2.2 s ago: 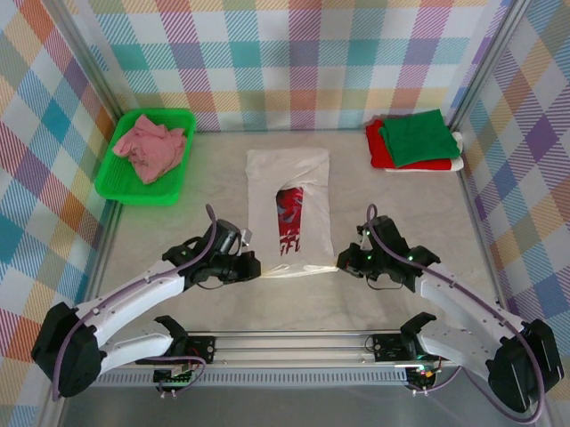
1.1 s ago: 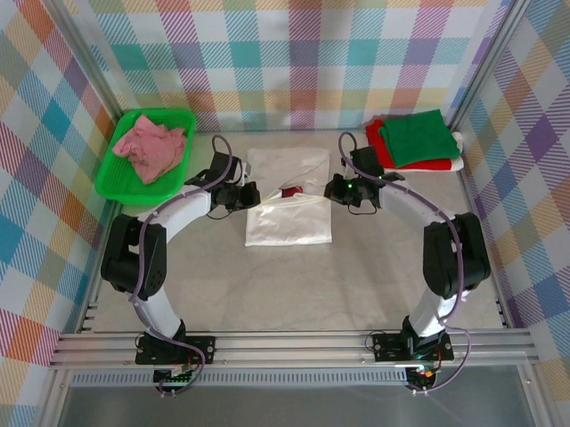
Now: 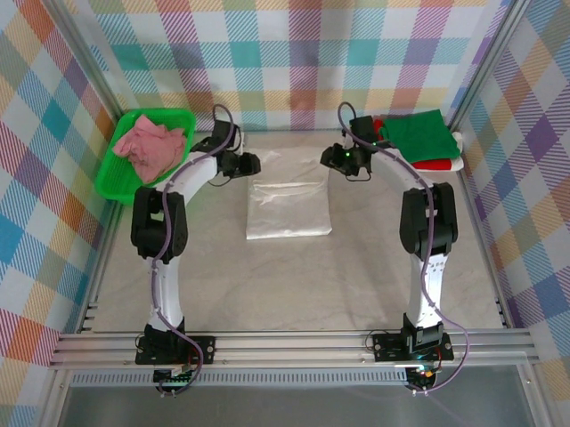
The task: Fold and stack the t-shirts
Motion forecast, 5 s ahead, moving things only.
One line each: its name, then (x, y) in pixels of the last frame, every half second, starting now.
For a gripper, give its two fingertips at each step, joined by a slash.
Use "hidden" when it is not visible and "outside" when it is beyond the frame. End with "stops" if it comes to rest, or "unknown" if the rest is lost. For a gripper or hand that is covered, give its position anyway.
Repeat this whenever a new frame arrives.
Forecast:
white t-shirt with red print: (289, 193) (289, 193) (287, 197) (279, 213) stops
robot's left gripper: (246, 171)/(257, 169) (264, 211)/(273, 209) (259, 232)/(267, 231) (253, 230)/(263, 229) (264, 222)/(272, 221) (254, 188)/(261, 187) (227, 186)/(237, 183) (245, 267)/(257, 263) (245, 269)/(258, 264) (245, 269)/(253, 266) (247, 267)/(247, 267)
robot's right gripper: (323, 162)/(332, 166) (313, 219)/(315, 220) (317, 239)/(318, 240) (315, 224)/(316, 224) (299, 215)/(299, 215) (291, 189)/(291, 189) (304, 191)/(308, 192) (320, 233)/(327, 236) (320, 227)/(328, 229) (322, 231)/(329, 233) (324, 247)/(332, 250)

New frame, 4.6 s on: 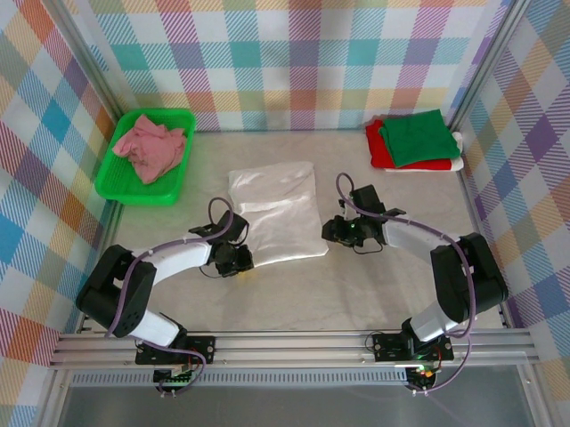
white t-shirt with red print: (277, 214) (277, 214) (277, 214) (283, 224) (291, 236) (295, 227) (296, 215) (295, 200) (295, 193) (297, 195) (294, 210)
robot's left gripper: (246, 269)/(250, 267) (247, 267)/(247, 267) (247, 267)/(247, 267) (247, 261)/(247, 261) (248, 287)/(248, 287) (253, 239)/(253, 239) (250, 207)/(251, 207) (249, 194)/(250, 194) (253, 165)/(267, 161) (268, 173)/(278, 171) (271, 195)/(281, 192)
robot's right gripper: (323, 235)/(330, 238) (322, 249)/(331, 253) (317, 251)/(323, 255) (317, 247)/(317, 247) (325, 287)/(325, 287) (334, 235)/(334, 235) (336, 206)/(336, 206) (338, 193)/(338, 193) (335, 170)/(345, 177) (309, 178)/(312, 179) (315, 200)/(318, 201)

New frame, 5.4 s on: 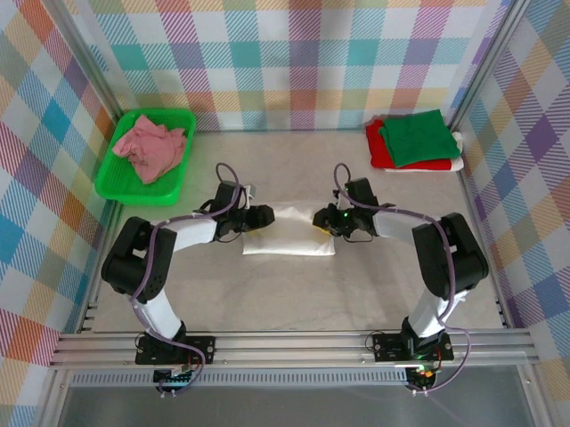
white t-shirt with red print: (289, 229) (288, 227) (288, 226) (287, 227) (286, 225) (283, 223) (302, 204) (341, 142) (385, 123) (408, 118) (415, 126)
robot's left gripper: (260, 220)/(272, 216) (262, 202)/(273, 199) (253, 181)/(267, 179) (246, 238)/(259, 237) (248, 234)/(259, 233) (247, 233)/(259, 232) (230, 206)/(249, 203) (247, 190)/(268, 192) (245, 198)/(266, 200) stops
robot's right gripper: (313, 223)/(318, 225) (309, 209)/(312, 211) (321, 194)/(333, 202) (323, 221)/(337, 227) (320, 225)/(330, 228) (312, 220)/(313, 220) (335, 190)/(336, 190) (361, 123)/(361, 123) (398, 110)/(399, 109) (428, 100)/(428, 100) (439, 103)/(459, 96)

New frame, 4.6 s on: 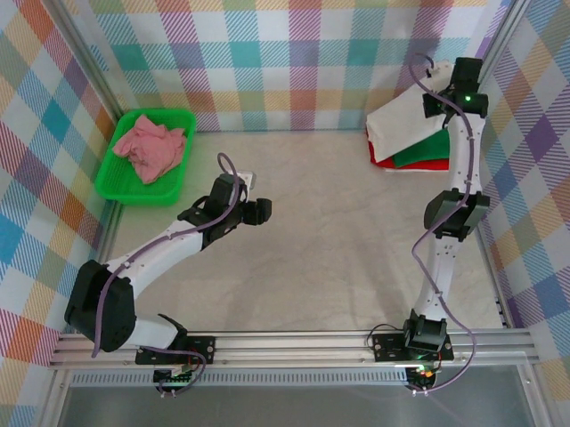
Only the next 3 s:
white t-shirt with red print: (412, 117) (416, 128) (418, 134) stops
robot's left gripper: (245, 202)/(267, 205) (244, 199)/(266, 202) (231, 190)/(258, 192) (174, 197)/(208, 190) (166, 216)/(198, 210) (172, 218)/(202, 212) (179, 207)/(209, 205)
robot's right gripper: (434, 98)/(434, 98) (439, 104)/(468, 96) (446, 110)/(480, 108) (407, 142)/(443, 144) (384, 213)/(416, 216) (375, 208)/(407, 208) (378, 206)/(408, 206)

